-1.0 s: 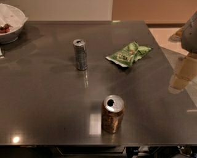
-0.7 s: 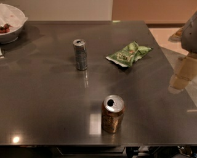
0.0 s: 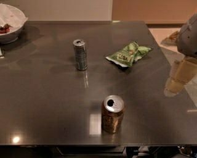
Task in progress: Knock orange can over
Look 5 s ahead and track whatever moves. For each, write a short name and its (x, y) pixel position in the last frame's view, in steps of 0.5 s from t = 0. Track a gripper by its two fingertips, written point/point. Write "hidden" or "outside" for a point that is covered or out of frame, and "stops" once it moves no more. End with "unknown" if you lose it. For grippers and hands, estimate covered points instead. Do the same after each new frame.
orange can: (113, 114) (113, 114) (113, 114) (113, 114) (113, 114) (113, 114) (113, 114) (113, 114) (113, 113) (116, 107) (118, 100)
robot gripper: (162, 43)/(168, 94) (146, 52)/(157, 104) (131, 61)/(146, 115) (121, 71)/(140, 127) (115, 77)/(135, 135) (110, 82)/(130, 139) (108, 86)/(124, 139) (106, 91)/(117, 134) (106, 97)/(110, 124) (108, 92)/(113, 117) (111, 87)/(116, 109)

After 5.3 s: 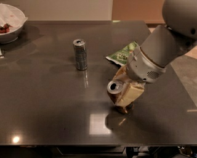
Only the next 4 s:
orange can: (120, 96) (123, 95) (124, 94) (124, 93) (122, 93) (120, 95) (118, 97) (117, 99) (118, 105)
robot gripper: (113, 84)/(118, 104) (114, 83)/(119, 104) (113, 83)/(119, 103) (112, 84)/(119, 103) (109, 85)/(116, 104) (107, 86)/(114, 106) (105, 84)/(115, 112) (104, 80)/(117, 121) (105, 81)/(118, 127)

